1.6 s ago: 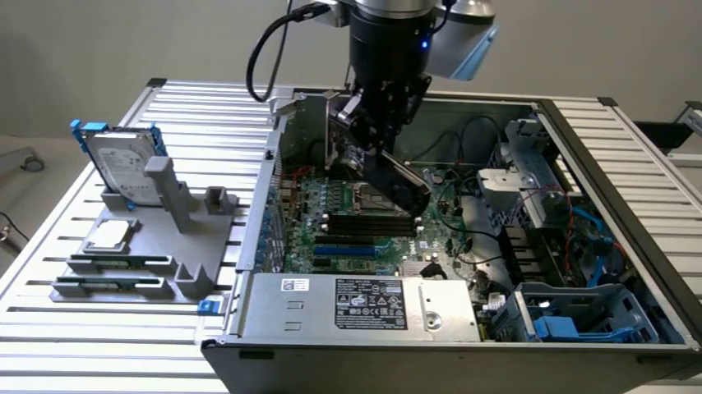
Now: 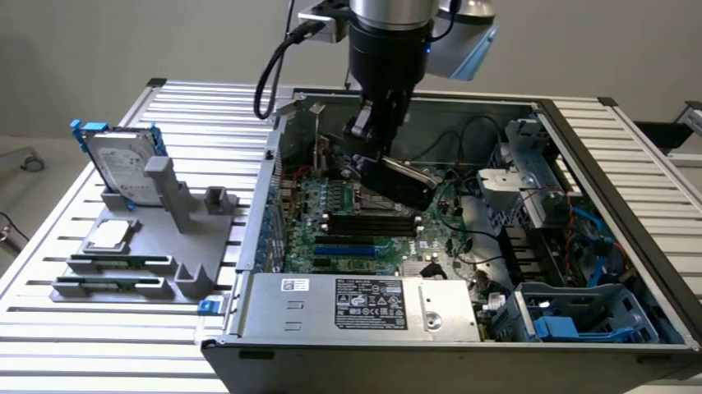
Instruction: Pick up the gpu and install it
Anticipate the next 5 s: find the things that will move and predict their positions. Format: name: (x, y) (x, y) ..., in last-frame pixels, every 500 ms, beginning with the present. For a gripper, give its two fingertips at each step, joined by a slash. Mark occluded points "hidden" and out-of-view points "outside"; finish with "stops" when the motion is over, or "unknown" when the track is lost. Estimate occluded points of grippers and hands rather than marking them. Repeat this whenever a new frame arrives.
graphics card: (381, 176) (379, 176) (378, 176) (377, 176) (376, 177) (374, 179) (373, 180) (370, 184) (366, 192) (363, 201) (360, 208)
gripper: (378, 161)/(373, 169) (377, 162)/(373, 170) (376, 163)/(373, 171) (374, 163)/(373, 172) (373, 164)/(372, 173) (372, 166)/(372, 175) (370, 167)/(371, 176) (370, 172)/(371, 181) (363, 180)/(364, 190) (359, 190)/(360, 199) (359, 197)/(359, 207)

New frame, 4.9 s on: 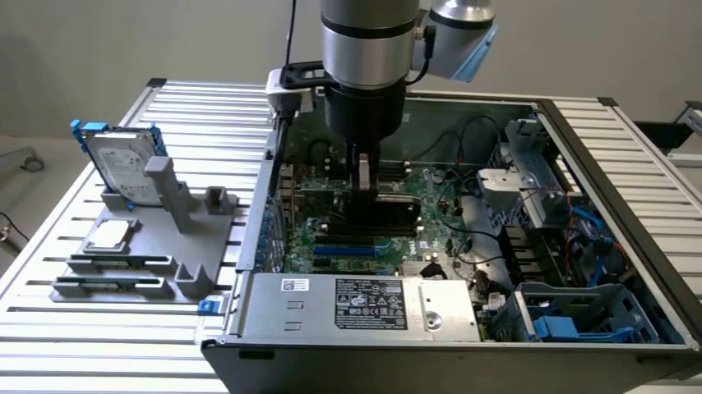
graphics card: (360, 208) (359, 210) (358, 213) (356, 216) (354, 220) (353, 223) (352, 224) (351, 226) stops
gripper: (359, 197)/(359, 207) (358, 198)/(359, 208) (357, 202)/(358, 212) (356, 205)/(356, 215) (355, 210)/(355, 220) (354, 212)/(354, 223) (353, 214)/(353, 224) (352, 217)/(352, 227) stops

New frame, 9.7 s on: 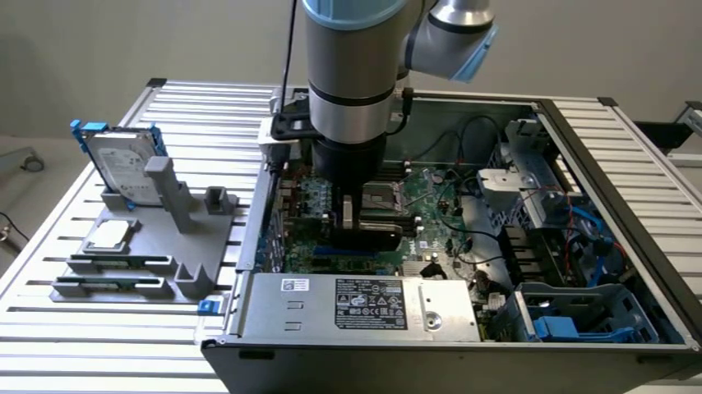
gripper: (345, 225)/(345, 235) (344, 226)/(344, 236) (343, 227)/(343, 237) (343, 228)/(343, 238) (343, 228)/(343, 238) (343, 229)/(343, 239) (343, 229)/(343, 239) (343, 227)/(343, 241) (342, 222)/(343, 241) (343, 215)/(343, 234) (343, 207)/(343, 226)

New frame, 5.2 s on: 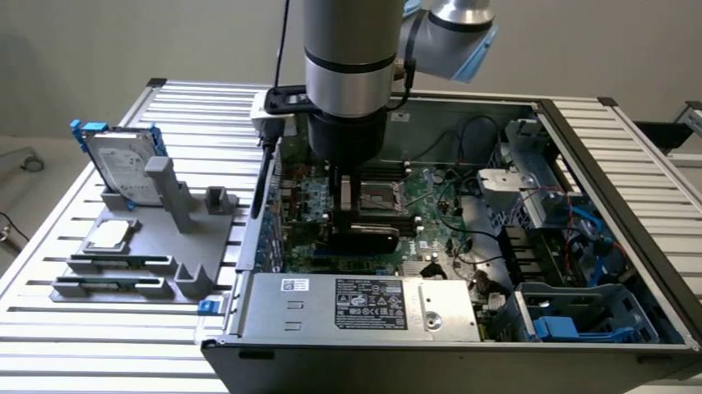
gripper: (343, 206)/(343, 225) (343, 214)/(343, 218) (343, 215)/(343, 216) (343, 215)/(343, 216) (343, 215)/(343, 216) (343, 216)/(343, 216) (341, 217)/(341, 218) stops

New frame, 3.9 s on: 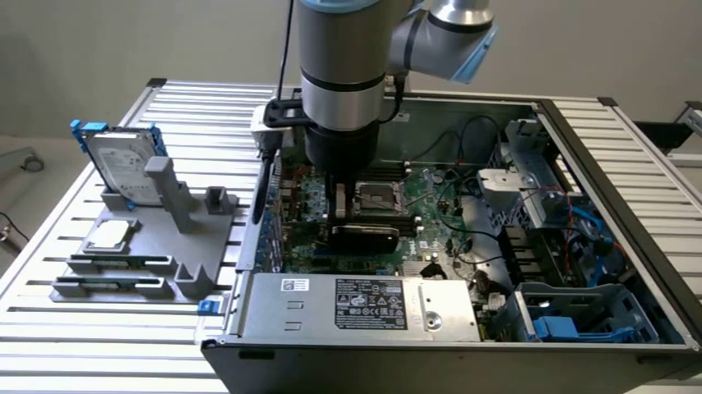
gripper: (339, 220)/(339, 221) (339, 221)/(339, 221) (339, 221)/(339, 222) (339, 222)/(339, 222) (339, 223)/(339, 223) (339, 223)/(339, 224) (339, 223)/(339, 224) (338, 220)/(338, 220) (332, 218)/(332, 218) (324, 216)/(324, 217) (313, 216)/(313, 216)

